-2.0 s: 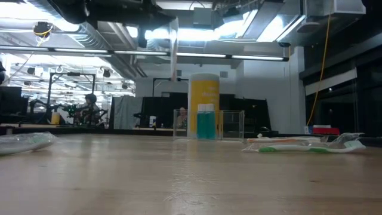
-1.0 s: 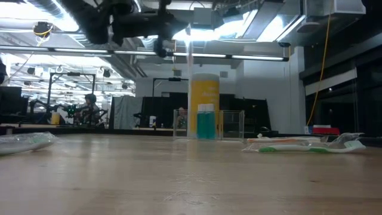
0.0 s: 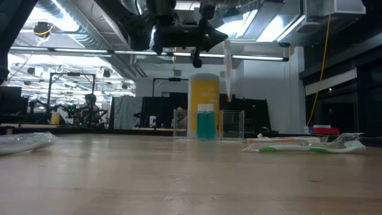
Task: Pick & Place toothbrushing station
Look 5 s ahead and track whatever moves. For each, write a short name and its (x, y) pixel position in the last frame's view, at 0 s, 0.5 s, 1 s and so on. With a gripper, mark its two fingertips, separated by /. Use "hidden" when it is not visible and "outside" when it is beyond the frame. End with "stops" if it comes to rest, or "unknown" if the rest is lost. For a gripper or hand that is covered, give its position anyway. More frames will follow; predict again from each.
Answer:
wrapped orange toothbrush: (228, 71) (230, 69) (233, 67) (233, 69) (233, 81) (238, 100) (239, 111) (237, 112) stops
robot's left gripper: (226, 36)/(226, 36) (227, 39)/(227, 39) (226, 38)/(226, 38) (233, 32)/(233, 32) (238, 49)/(238, 49) (236, 52)/(239, 45) (223, 22)/(229, 11) (195, 15)/(203, 9) outside outside outside
robot's right gripper: outside outside outside outside outside outside outside outside/(267, 5) (251, 38)/(255, 44) (266, 51)/(270, 52) (259, 99)/(265, 101)

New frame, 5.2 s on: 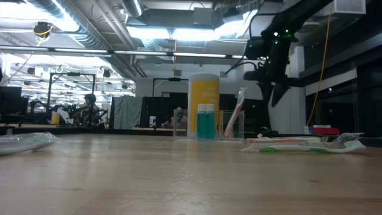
orange toothbrush with yellow bristles: (264, 138) (264, 138) (264, 138) (264, 138) (264, 138) (265, 136) (269, 124) (270, 139) stops
robot's right gripper: (265, 107)/(271, 107) (275, 126)/(283, 126) (267, 132)/(275, 134) (261, 139)/(269, 140) (266, 143)/(272, 144) (270, 142)/(271, 142) (266, 115)/(266, 115) (273, 97)/(273, 97) (286, 118)/(288, 118) (284, 128)/(295, 129) (283, 141)/(294, 142)

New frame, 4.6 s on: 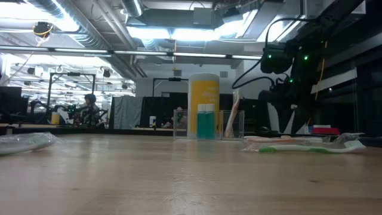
orange toothbrush with yellow bristles: (270, 139) (270, 139) (274, 138) (276, 104) (279, 71) (272, 68) (263, 79) (256, 91) (256, 98) (251, 91) (246, 84)
robot's right gripper: (281, 132)/(291, 134) (284, 141)/(293, 141) (285, 137)/(285, 137) (285, 113)/(285, 113) (312, 61)/(312, 61) (315, 49)/(315, 49) (292, 63)/(292, 63) (288, 73)/(288, 73) (288, 78)/(288, 78) (276, 72)/(276, 72) (269, 69)/(269, 69)

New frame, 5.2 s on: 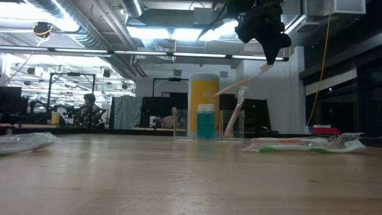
orange toothbrush with yellow bristles: (244, 81) (247, 87) (249, 85) (257, 89) (256, 91) (250, 90) (245, 90) (245, 102) stops
robot's right gripper: (270, 65)/(270, 65) (275, 67)/(275, 67) (277, 64)/(277, 64) (286, 66)/(286, 66) (285, 71)/(285, 71) (272, 70)/(272, 70) (263, 62)/(264, 63) (262, 59)/(265, 62) (265, 52)/(268, 54) (279, 53)/(279, 53) (274, 103)/(274, 103)

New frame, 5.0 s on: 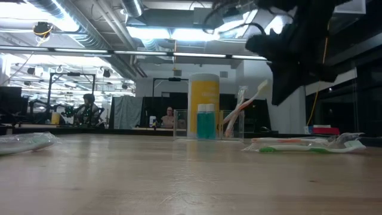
orange toothbrush with yellow bristles: (245, 104) (245, 105) (237, 107) (237, 107) (237, 107) (237, 107) (237, 107) (237, 107) (237, 107) (236, 107) (233, 107)
wrapped orange and white toothbrush: (289, 141) (289, 141) (289, 141) (289, 141) (289, 141) (289, 141) (289, 141) (286, 141) (282, 140) (269, 124) (249, 96)
robot's right gripper: (274, 103)/(274, 103) (261, 108)/(261, 108) (249, 88)/(249, 88) (260, 78)/(260, 78) (306, 79)/(314, 82) (311, 115)/(326, 120) (326, 129)/(342, 132) (321, 135)/(337, 139) (321, 136)/(328, 138) (309, 135)/(310, 135) (272, 72)/(272, 72)

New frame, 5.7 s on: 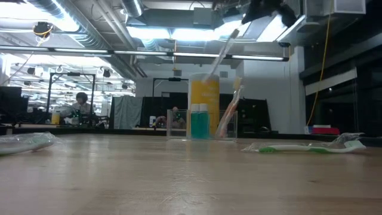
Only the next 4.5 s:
wrapped orange and white toothbrush: (221, 57) (215, 65) (230, 72) (230, 77) (225, 81) (226, 95) (230, 102) (233, 106) stops
robot's right gripper: (242, 24)/(242, 24) (227, 30)/(227, 30) (226, 32)/(226, 32) (227, 33)/(227, 33) (228, 43)/(228, 43) (232, 63)/(233, 64) (233, 44)/(243, 51) (267, 27)/(276, 37) (365, 42)/outside (336, 107)/(356, 110)

